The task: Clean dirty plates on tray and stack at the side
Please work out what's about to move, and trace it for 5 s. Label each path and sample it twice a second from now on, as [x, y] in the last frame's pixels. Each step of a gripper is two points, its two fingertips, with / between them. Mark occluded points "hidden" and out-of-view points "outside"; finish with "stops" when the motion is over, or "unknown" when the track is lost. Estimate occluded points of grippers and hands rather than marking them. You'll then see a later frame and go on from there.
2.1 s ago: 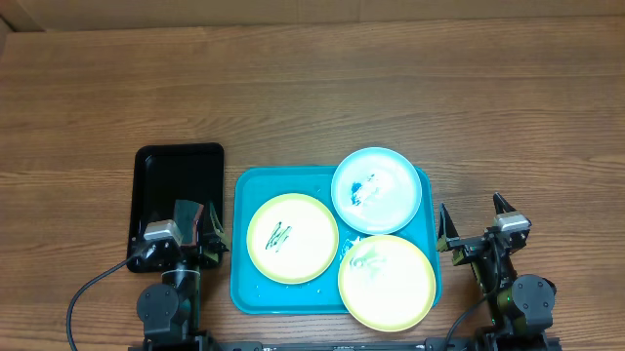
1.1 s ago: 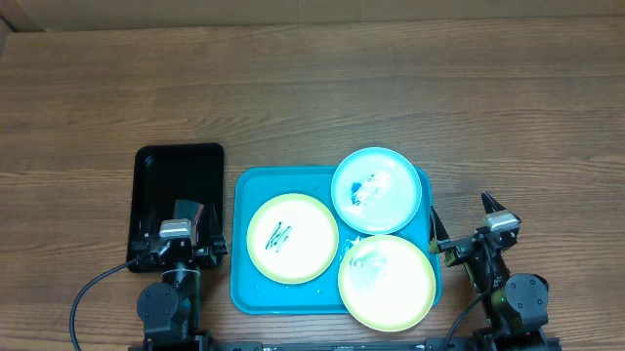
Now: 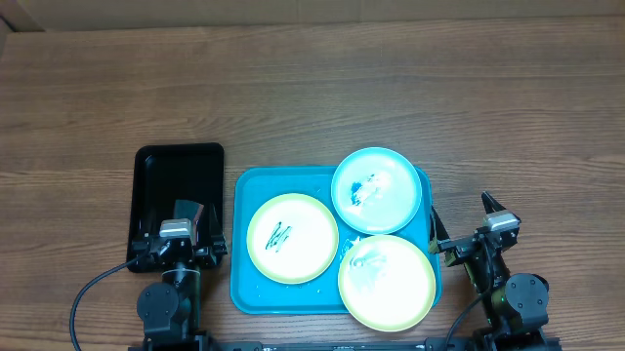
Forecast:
robot's left gripper: [156, 211]/[210, 206] [156, 211]/[210, 206] [156, 211]/[210, 206] [157, 211]/[210, 206] [157, 211]/[210, 206] [167, 206]/[221, 207] [163, 182]/[218, 184] [161, 152]/[215, 148] [165, 157]/[217, 151] [156, 176]/[208, 165] [180, 201]/[227, 192]
robot's right gripper: [432, 207]/[483, 195] [432, 206]/[483, 194] [429, 209]/[480, 193] [419, 168]/[470, 158] [404, 165]/[453, 165] [397, 165]/[443, 166] [398, 163]/[445, 162] [412, 168]/[463, 174] [363, 169]/[413, 172] [347, 207]/[395, 202] [339, 199]/[387, 195]

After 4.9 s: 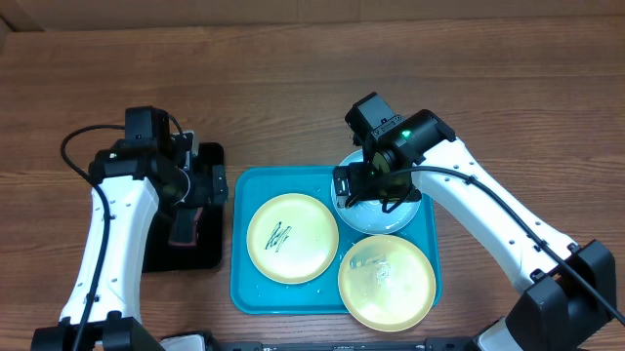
robot's left gripper: [179, 201]/[226, 192] [181, 202]/[227, 192] [182, 202]/[229, 192] [182, 199]/[229, 190] [182, 198]/[229, 188] [183, 197]/[229, 188] [183, 197]/[229, 187] [183, 197]/[229, 187] [181, 205]/[224, 196] [167, 234]/[206, 219] [173, 210]/[200, 204]
robot's right gripper: [341, 200]/[388, 195] [332, 218]/[372, 215] [326, 231]/[356, 225] [320, 232]/[345, 230] [324, 235]/[347, 236] [326, 235]/[343, 237] [327, 237]/[340, 239] [331, 238]/[331, 238] [334, 242]/[334, 242] [335, 244]/[335, 244] [336, 247]/[337, 247]

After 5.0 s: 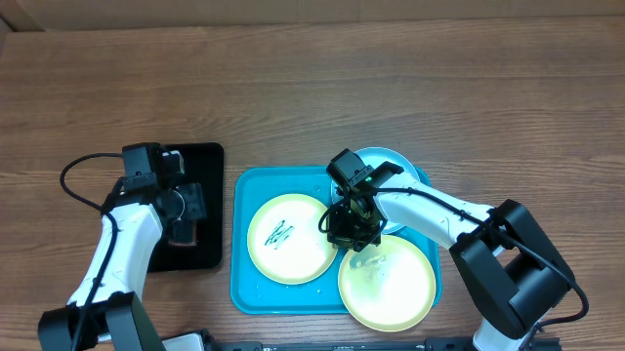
dark and pink sponge: [186, 223] [186, 223] [186, 225] [187, 225] [187, 225] [186, 225] [188, 225] [203, 216] [200, 209] [193, 204] [186, 199]
robot's left gripper: [173, 210]/[200, 204] [179, 224]/[201, 218] [175, 223]/[197, 216] [178, 226]/[194, 221] [173, 229]/[192, 223] [168, 225]/[189, 219] [176, 230]/[191, 226] [200, 219]/[200, 219] [204, 212]/[204, 212] [179, 202]/[179, 202] [184, 198]/[184, 198]

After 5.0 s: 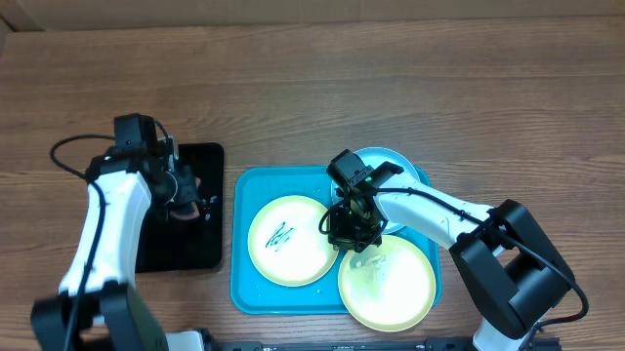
yellow plate with dark scribble: [293, 241] [290, 238] [288, 237] [288, 237] [279, 247] [279, 247] [288, 239] [289, 240] [283, 241] [282, 240] [283, 231]
dark and pink sponge: [186, 199] [252, 198] [295, 213] [308, 227] [281, 240] [252, 242] [262, 231] [311, 245] [286, 253] [254, 241] [256, 225]
robot's left gripper: [184, 198]/[184, 198] [249, 186]/[249, 186] [290, 211]/[290, 212] [309, 227]/[309, 227] [278, 242]/[278, 242] [241, 245]/[241, 245] [266, 233]/[266, 233] [312, 249]/[312, 249] [282, 255]/[282, 255] [241, 238]/[242, 238] [246, 224]/[246, 224]

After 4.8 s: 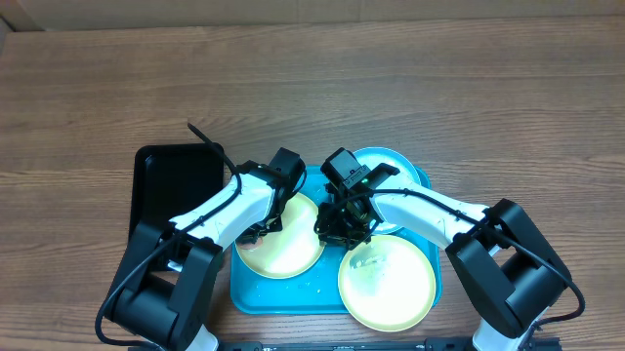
yellow plate with dark scribble: [280, 234] [287, 226] [289, 224] [289, 231] [290, 235] [290, 237] stops
dark and pink sponge: [252, 232] [263, 215] [274, 194] [277, 204] [292, 214] [303, 221] [283, 216] [266, 207] [251, 197] [235, 187] [200, 199]
robot's left gripper: [242, 229]/[242, 229] [254, 212]/[254, 212] [263, 189]/[264, 189] [268, 203]/[268, 203] [302, 215]/[302, 215] [312, 221]/[312, 221] [292, 220]/[292, 220] [281, 221]/[281, 221] [278, 212]/[279, 212] [231, 182]/[231, 182] [189, 193]/[189, 193]

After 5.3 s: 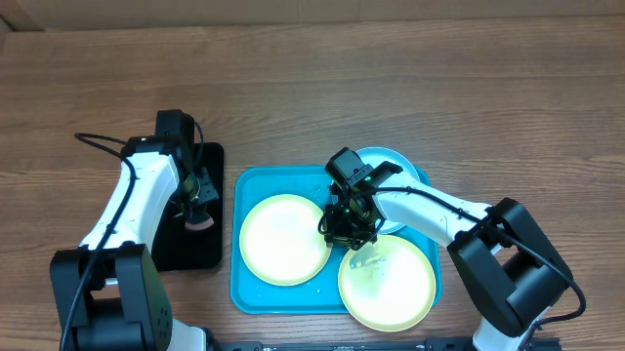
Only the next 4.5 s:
yellow plate with dark scribble: [285, 240] [286, 242] [295, 223] [304, 204] [321, 189] [319, 185] [317, 180] [317, 175] [315, 174] [311, 181]
robot's left gripper: [194, 210]/[195, 210] [178, 213]/[202, 204] [165, 214]/[210, 195] [163, 208]/[208, 189] stops
robot's right gripper: [330, 246]/[330, 246] [331, 247]/[331, 247] [322, 222]/[322, 222] [348, 205]/[348, 204] [365, 179]/[365, 179] [349, 165]/[349, 165] [353, 157]/[353, 157] [347, 149]/[347, 149] [342, 150]/[342, 149] [341, 162]/[341, 161]

